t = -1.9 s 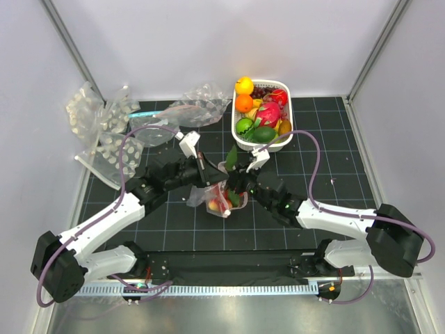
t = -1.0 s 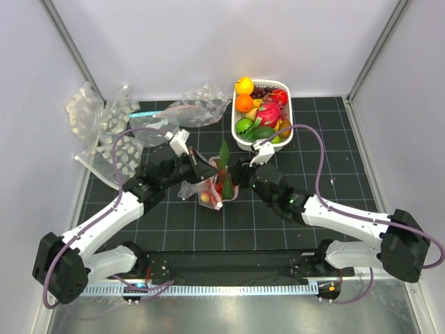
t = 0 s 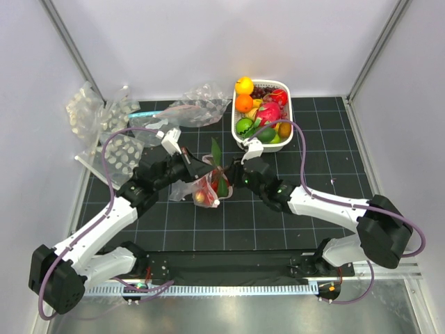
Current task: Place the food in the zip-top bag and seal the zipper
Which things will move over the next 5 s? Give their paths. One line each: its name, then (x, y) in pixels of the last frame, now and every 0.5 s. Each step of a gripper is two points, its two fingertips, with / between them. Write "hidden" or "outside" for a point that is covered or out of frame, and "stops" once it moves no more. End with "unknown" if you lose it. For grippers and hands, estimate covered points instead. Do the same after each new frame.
clear zip-top bag with pink zipper: (206, 184) (204, 183) (203, 182) (201, 182) (196, 183) (203, 178) (218, 172) (199, 178) (198, 179) (208, 175) (220, 173)
red lychee bunch with leaves: (211, 184) (209, 184) (208, 182) (207, 183) (203, 185) (209, 182) (224, 171) (203, 183) (205, 185) (214, 179) (226, 178)
robot's left gripper: (212, 166)/(212, 166) (210, 165)/(210, 165) (206, 165)/(206, 165) (205, 165)/(205, 165) (205, 165)/(205, 165) (209, 168)/(209, 168) (207, 167)/(207, 167) (199, 164)/(199, 164) (199, 164)/(199, 164) (197, 164)/(197, 164) (208, 166)/(208, 166)
robot's right gripper: (226, 172)/(232, 171) (223, 172)/(229, 171) (222, 172)/(228, 171) (221, 173)/(228, 172) (216, 178)/(220, 177) (218, 174)/(218, 174) (240, 162)/(240, 162) (229, 171)/(238, 169) (217, 174)/(232, 170) (223, 177)/(224, 177) (248, 157)/(248, 157)

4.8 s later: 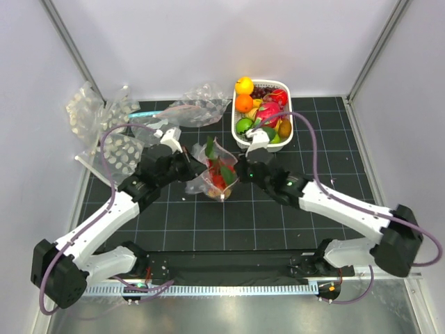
clear zip-top bag with pink zipper: (214, 172) (234, 176) (254, 179) (225, 169) (199, 168) (199, 171) (201, 172) (202, 174) stops
red lychee bunch with leaves: (220, 175) (240, 184) (260, 193) (217, 187) (175, 185) stops
robot's left gripper: (206, 166)/(206, 166) (210, 155)/(210, 155) (233, 168)/(233, 168) (191, 150)/(191, 150) (197, 159)/(197, 159) (191, 158)/(191, 158) (193, 158)/(194, 158) (200, 161)/(200, 161) stops
robot's right gripper: (236, 166)/(236, 166) (251, 157)/(251, 157) (270, 150)/(270, 150) (248, 158)/(249, 158) (235, 163)/(243, 162) (241, 157)/(257, 155) (249, 150)/(274, 151) (259, 139)/(280, 149) (256, 129)/(274, 143) (255, 128)/(271, 141) (260, 128)/(272, 138)

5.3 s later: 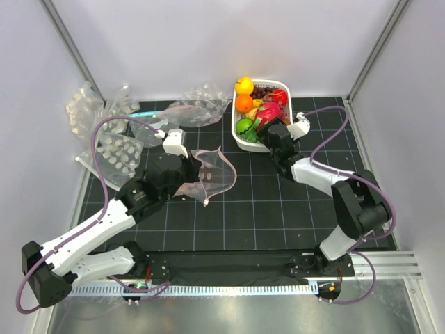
dark green avocado: (264, 134) (251, 146) (229, 162) (216, 169) (203, 177) stops
robot's right gripper: (263, 127)/(275, 138) (255, 128)/(268, 137) (219, 166)/(234, 160) (208, 176)/(223, 165) (217, 165)/(240, 155) (242, 150)/(268, 148) (270, 134)/(294, 138) (274, 127)/(293, 132) (263, 117)/(285, 122) (257, 115)/(278, 122) (250, 118)/(268, 128)

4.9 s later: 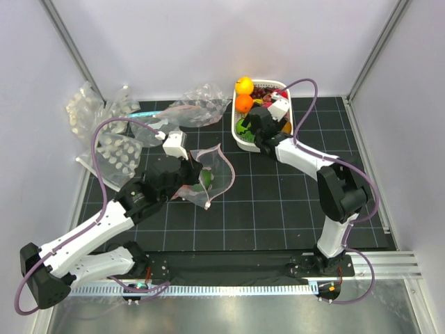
robot's right gripper: (250, 118)/(269, 128) (252, 117)/(267, 129) (252, 113)/(265, 126) (258, 119)/(262, 122) (261, 121)/(261, 121) (266, 111)/(266, 111) (255, 107)/(269, 116) (248, 116)/(265, 128) (249, 123)/(264, 135) (256, 132)/(256, 132) (260, 127)/(260, 127)

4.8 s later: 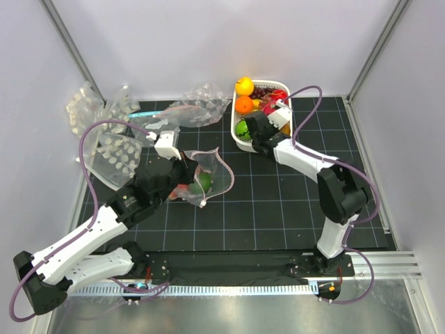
clear zip-top bag with pink zipper: (201, 177) (202, 177) (203, 177) (202, 176) (205, 181) (214, 190) (215, 189) (213, 188) (216, 187) (218, 187) (209, 178)
red lychee bunch with leaves: (178, 187) (179, 187) (179, 187) (179, 187) (181, 188) (188, 192) (191, 194) (194, 196) (200, 199) (199, 196) (197, 192)
dark green avocado: (200, 183) (201, 183) (202, 182) hidden (200, 186) hidden hidden hidden (221, 200) (222, 197) (217, 198)
pink dragon fruit: (271, 114) (262, 112) (238, 144) (217, 174) (217, 178) (218, 179) (217, 174) (213, 174) (221, 178) (223, 181) (218, 178)
robot's left gripper: (196, 161)/(196, 161) (199, 163)/(199, 163) (199, 163)/(199, 163) (195, 163)/(195, 163) (204, 167)/(204, 167) (222, 179)/(223, 179) (223, 180)/(223, 180) (218, 182)/(218, 182) (214, 172)/(214, 172) (208, 169)/(208, 169) (191, 154)/(191, 154)
robot's right gripper: (260, 130)/(260, 130) (252, 123)/(253, 123) (242, 165)/(242, 165) (227, 196)/(227, 195) (223, 196)/(223, 196) (222, 195)/(222, 195) (219, 186)/(219, 186) (209, 194)/(217, 186) (219, 184)/(229, 172) (240, 166)/(250, 161) (255, 159)/(274, 156)

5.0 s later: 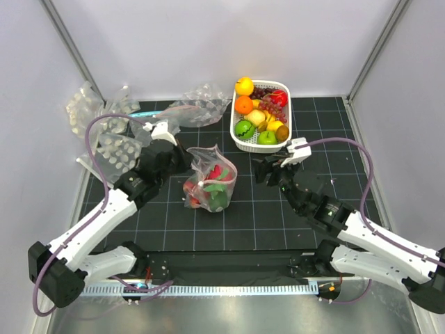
clear zip-top bag with pink zipper: (210, 179) (199, 165) (202, 166) (200, 168) (201, 168) (201, 168) (203, 168) (206, 170) (207, 172) stops
dark green avocado: (218, 199) (213, 178) (218, 178) (216, 180) (216, 180) (216, 180) (218, 181) (220, 183) (220, 186) (218, 189) (217, 190)
pink dragon fruit: (219, 180) (200, 157) (206, 159) (203, 160) (204, 160) (204, 160) (206, 161) (212, 162) (214, 164) stops
brown kiwi: (282, 133) (282, 133) hidden hidden hidden hidden hidden (240, 155) (230, 160) (218, 173) (221, 179)
robot's left gripper: (192, 155)/(192, 155) (182, 147)/(182, 147) (187, 150)/(187, 150) (189, 152)/(189, 152) (189, 152)/(189, 152) (189, 152)/(190, 152) (192, 153)/(192, 153) (200, 157)/(200, 157) (206, 158)/(207, 158) stops
robot's right gripper: (253, 160)/(272, 156) (258, 154)/(277, 154) (258, 141)/(278, 143) (269, 126)/(288, 130) (277, 127)/(290, 131) (277, 128)/(288, 131) (257, 125)/(269, 127) (238, 151)/(249, 148) (226, 160)/(236, 153) (214, 168)/(231, 157) (230, 155)/(241, 152)

